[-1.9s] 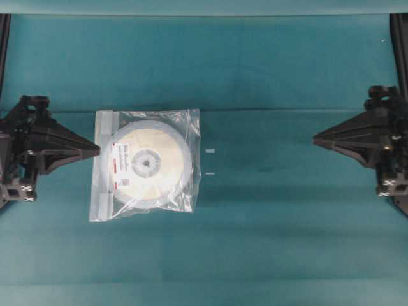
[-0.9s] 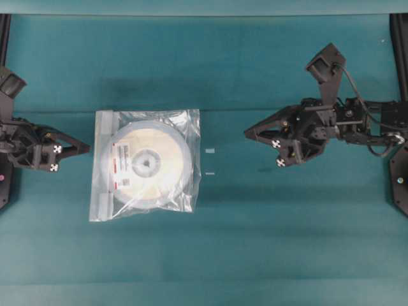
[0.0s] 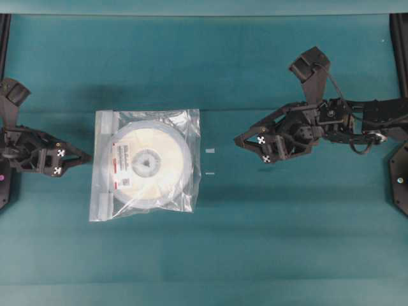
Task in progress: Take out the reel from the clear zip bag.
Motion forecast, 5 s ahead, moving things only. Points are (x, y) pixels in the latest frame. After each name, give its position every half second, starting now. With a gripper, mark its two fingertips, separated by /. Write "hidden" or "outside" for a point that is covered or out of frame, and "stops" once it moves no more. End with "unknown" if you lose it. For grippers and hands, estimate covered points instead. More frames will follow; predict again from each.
white component reel: (147, 164) (147, 164) (147, 164) (148, 164) (149, 164) (150, 164) (149, 165) (148, 165) (147, 166) (149, 165) (163, 166)
left gripper: (92, 158)/(91, 157) (104, 160)/(103, 159) (110, 159)/(109, 158) (108, 158)/(107, 156) stops
right gripper: (234, 140)/(235, 139) (232, 140)/(234, 140) (232, 143)/(234, 145) (231, 151)/(233, 153) (223, 159)/(226, 161) (194, 162)/(198, 164) (180, 162)/(183, 164) (174, 160)/(178, 163) (173, 159)/(176, 162) (175, 154)/(178, 156) (191, 154)/(194, 156)

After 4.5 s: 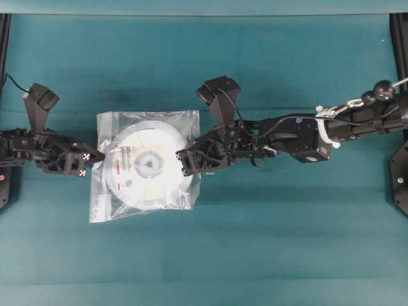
white component reel: (149, 165) (163, 166) (182, 167) (202, 169) (220, 170) (237, 171) (247, 170) (253, 170) stops
right gripper: (175, 154)/(178, 156) (191, 154)/(194, 156) (211, 156)/(213, 158) (233, 157)/(235, 160) (251, 158)/(254, 161) (269, 159)/(272, 162) (279, 159)/(282, 162) (284, 160)/(287, 162) (285, 160)/(288, 163) (282, 163)/(287, 163) (277, 164)/(285, 163)

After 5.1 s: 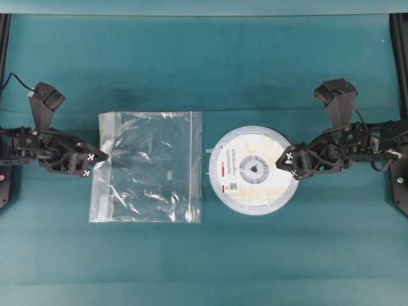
left gripper: (108, 157)/(106, 156) (111, 156)/(105, 154) (115, 159)/(100, 150) (103, 153)/(90, 139) (89, 154)/(83, 130) (86, 159)/(84, 126) (82, 157)/(81, 123) stops
right gripper: (276, 164)/(285, 163) (275, 163)/(285, 160) (279, 160)/(291, 154) (290, 155)/(303, 142) (298, 160)/(307, 136) (313, 158)/(313, 125) (320, 158)/(321, 124) stops

